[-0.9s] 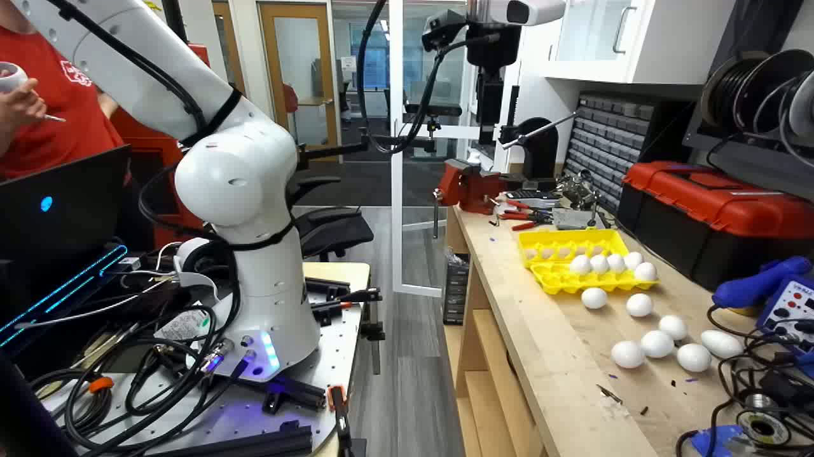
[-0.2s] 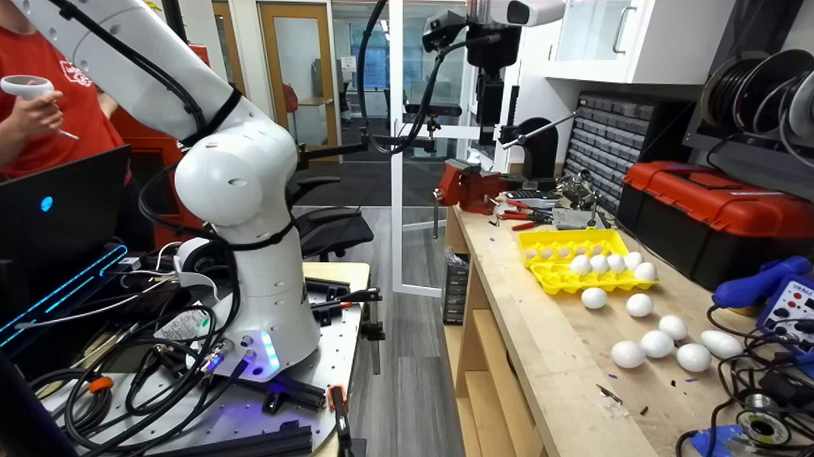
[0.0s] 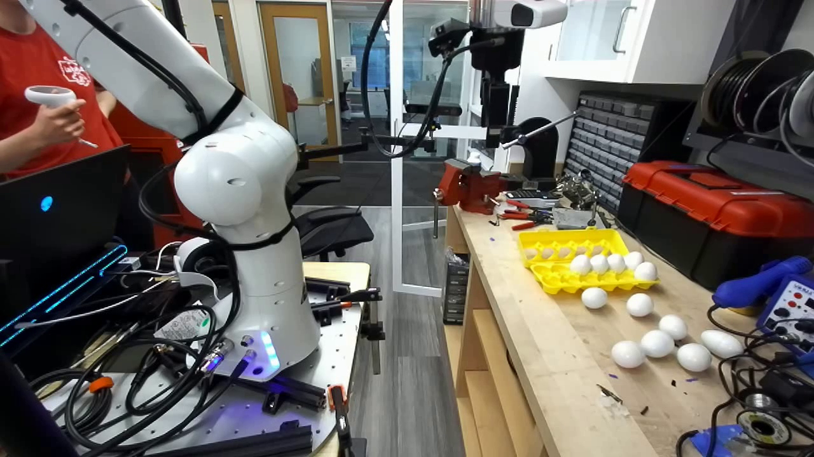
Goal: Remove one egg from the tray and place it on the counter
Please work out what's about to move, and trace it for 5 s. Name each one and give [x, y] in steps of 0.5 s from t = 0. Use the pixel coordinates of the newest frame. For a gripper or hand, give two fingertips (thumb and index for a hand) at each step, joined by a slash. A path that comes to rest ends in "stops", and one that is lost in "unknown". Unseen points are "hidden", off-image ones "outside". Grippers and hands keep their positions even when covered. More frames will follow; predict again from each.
white VR controller: [52, 105] [101, 128] [131, 141] [44, 92] [40, 91] [76, 108] [93, 124] [96, 134] [94, 142] [92, 150] [92, 155]
human hand: [85, 102]/[79, 117] [132, 124]/[124, 138] [162, 139]/[154, 151] [76, 94]/[70, 107] [71, 94]/[64, 107] [108, 112]/[99, 125] [124, 129]/[115, 139] [125, 140]/[117, 149] [120, 147]/[113, 157] [116, 153]/[109, 165] [114, 157]/[108, 169]
gripper: [494, 147]/[488, 128] [528, 168]/[514, 151] [552, 193]/[531, 179] [566, 204]/[543, 191] [566, 204]/[543, 191] [568, 210]/[544, 197] [588, 227]/[563, 214] [598, 243]/[572, 229] [595, 253]/[570, 238] [589, 258]/[564, 242] [585, 269]/[561, 253]

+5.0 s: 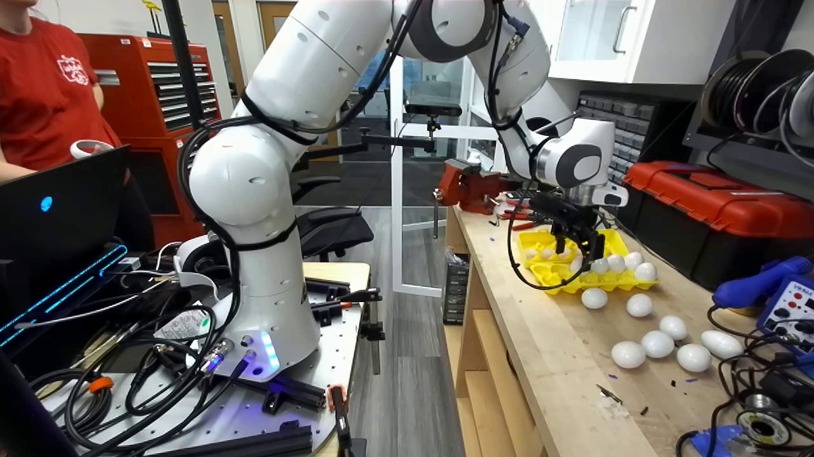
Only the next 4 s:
white egg: [580, 265] [580, 265] [583, 262] [597, 246] [621, 250] [631, 282] [615, 308] [617, 319] [636, 325]
white VR controller: [92, 155] [86, 144] [74, 121] [57, 108] [40, 122] [32, 143] [31, 158] [24, 147] [11, 121]
human hand: [114, 157]/[108, 169] [111, 150]/[103, 161] [100, 128]/[93, 139] [82, 114]/[76, 128] [64, 132]/[55, 145] [54, 157]/[43, 168] [51, 169]/[41, 179] [43, 155]/[34, 168] [29, 128]/[22, 142]
gripper: [585, 269]/[561, 253] [599, 272]/[575, 256] [593, 268]/[581, 260] [605, 239]/[592, 233] [636, 244]/[620, 239] [652, 283]/[635, 277] [633, 304]/[617, 298] [622, 316]/[604, 308] [656, 305]/[622, 292]

